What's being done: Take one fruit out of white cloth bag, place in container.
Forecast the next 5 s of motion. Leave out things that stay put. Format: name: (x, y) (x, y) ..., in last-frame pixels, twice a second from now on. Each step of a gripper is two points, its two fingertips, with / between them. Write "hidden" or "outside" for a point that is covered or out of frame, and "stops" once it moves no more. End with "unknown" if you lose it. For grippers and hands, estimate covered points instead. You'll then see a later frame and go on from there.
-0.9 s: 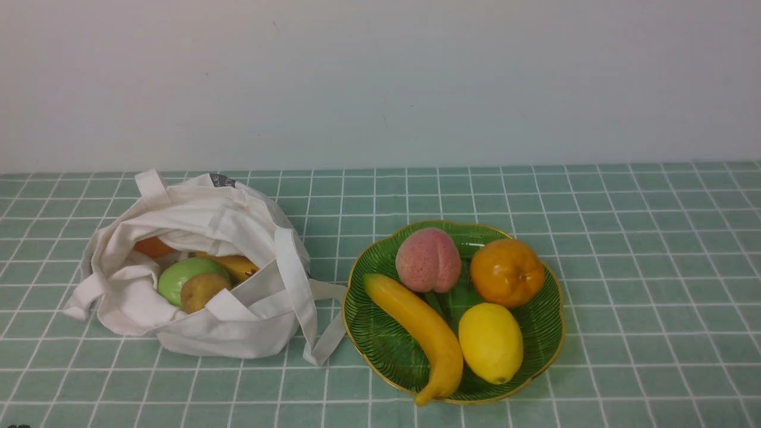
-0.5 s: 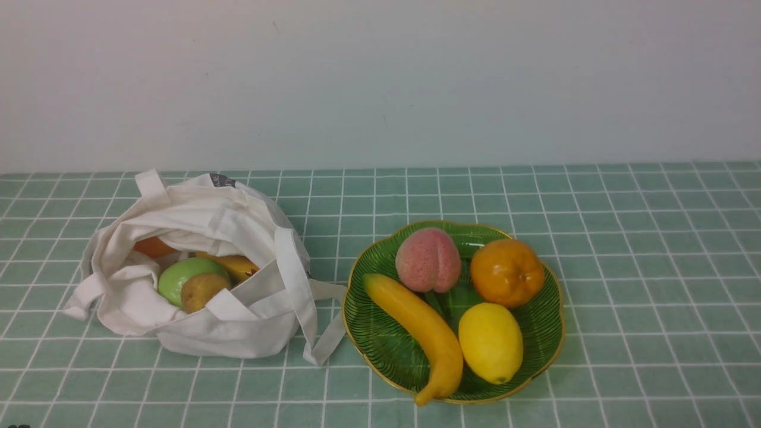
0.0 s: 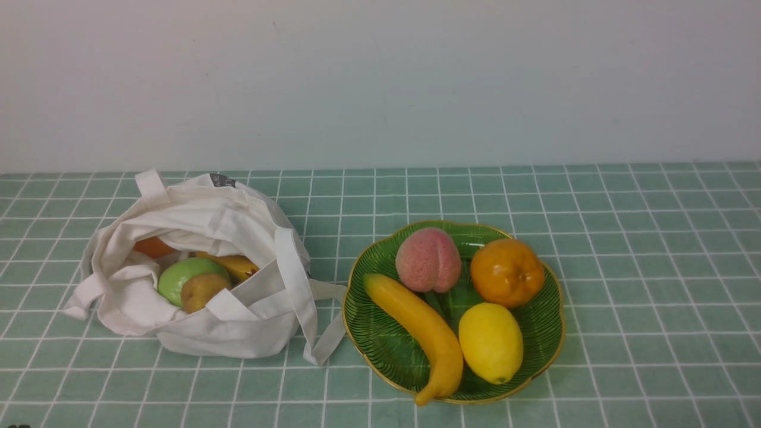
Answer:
brown kiwi: (204, 294) (204, 294) (204, 294) (204, 294) (204, 294) (204, 294) (201, 307) (194, 331) (191, 336) hidden hidden
robot's left gripper: outside (31, 414)/(31, 414) outside outside (114, 324)/(114, 324) (189, 253)/(199, 255) (186, 283)/(234, 296) (189, 322)/(231, 332) (177, 293)/(222, 303) (215, 227)/(261, 244) (414, 259)/(456, 285)

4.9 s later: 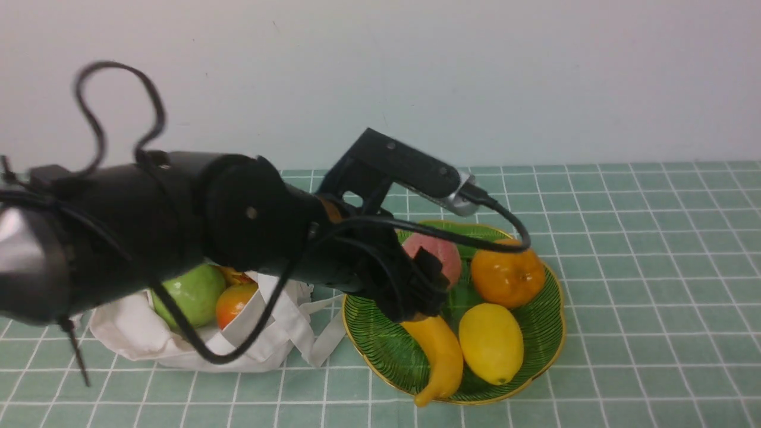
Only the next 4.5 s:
robot's left gripper: (395, 263)/(438, 291) (421, 253)/(462, 275) (423, 265)/(470, 292) (396, 153)/(399, 154) (226, 177)/(226, 177) (143, 213)/(143, 213) (55, 296)/(55, 296) outside stops

